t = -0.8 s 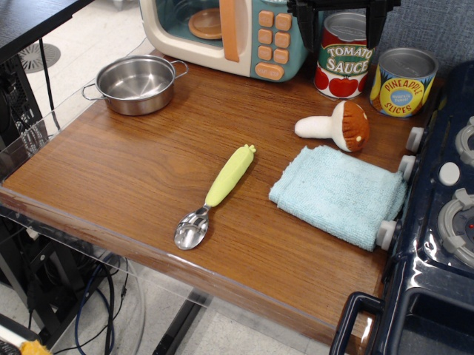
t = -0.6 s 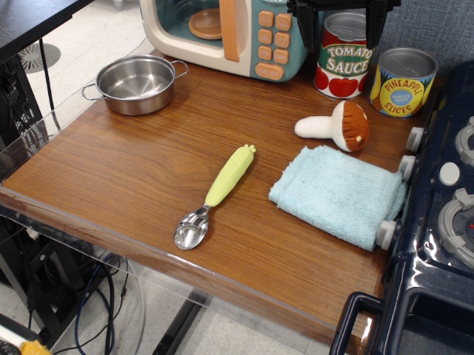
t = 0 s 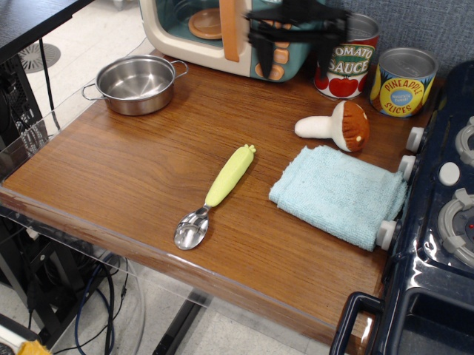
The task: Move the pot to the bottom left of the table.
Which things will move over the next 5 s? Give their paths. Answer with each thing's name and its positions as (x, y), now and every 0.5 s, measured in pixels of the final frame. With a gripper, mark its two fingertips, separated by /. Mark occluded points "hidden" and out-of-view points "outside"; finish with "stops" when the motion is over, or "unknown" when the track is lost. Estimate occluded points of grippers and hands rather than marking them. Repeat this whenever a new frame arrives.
small steel pot: (136, 84) (136, 84) (136, 84) (136, 84) (137, 85) (138, 86) (135, 83) (127, 77) (84, 85) (57, 115) (55, 144)
black robot gripper: (266, 77)/(324, 75) (194, 51)/(245, 54) (164, 57)/(211, 64) (158, 78)/(203, 86) (164, 85)/(192, 92) (169, 88)/(180, 92) (165, 82)/(176, 87) (157, 73)/(167, 77) (118, 82)/(129, 87) (92, 112)/(104, 118) (88, 143)/(101, 148)

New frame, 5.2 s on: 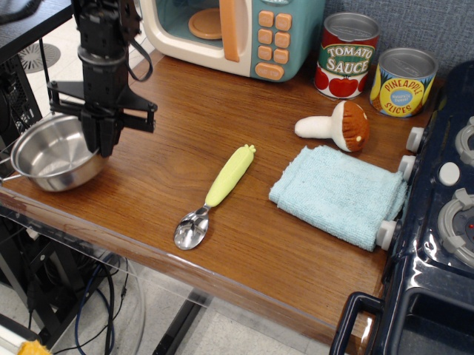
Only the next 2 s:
black robot gripper: (93, 152)/(105, 157) (91, 157)/(105, 162) (82, 157)/(120, 166) (76, 142)/(129, 153) (69, 118)/(126, 126)

